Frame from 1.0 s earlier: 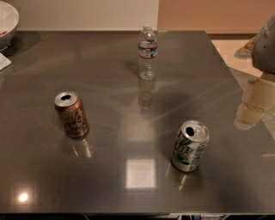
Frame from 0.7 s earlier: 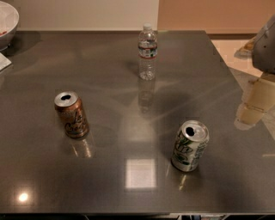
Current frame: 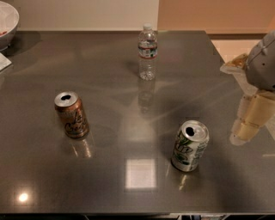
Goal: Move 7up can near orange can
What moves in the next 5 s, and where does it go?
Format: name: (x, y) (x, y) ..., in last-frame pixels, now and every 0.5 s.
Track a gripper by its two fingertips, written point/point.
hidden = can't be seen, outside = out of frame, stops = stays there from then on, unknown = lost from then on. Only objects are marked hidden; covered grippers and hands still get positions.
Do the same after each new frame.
green and silver 7up can: (190, 146) (190, 146) (190, 146) (190, 146) (189, 146) (175, 135) (161, 125) (136, 114) (115, 110) (106, 114) (103, 117)
robot gripper: (221, 69)/(235, 142) (205, 81)/(224, 155) (188, 92)/(212, 168) (181, 104)/(205, 168) (178, 123)/(192, 156) (164, 113)/(175, 145) (150, 102)/(159, 134) (124, 92)/(132, 122) (104, 88)/(109, 116) (96, 92)/(99, 120) (93, 91)/(97, 127)

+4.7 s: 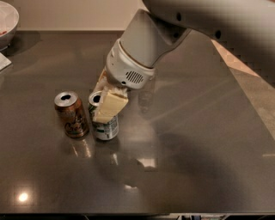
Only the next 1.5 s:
green and silver 7up can: (104, 116) (102, 118) (101, 120) (100, 122)
robot gripper: (93, 93)/(96, 121) (94, 90)/(97, 131) (94, 86)/(99, 140) (95, 84)/(100, 147)

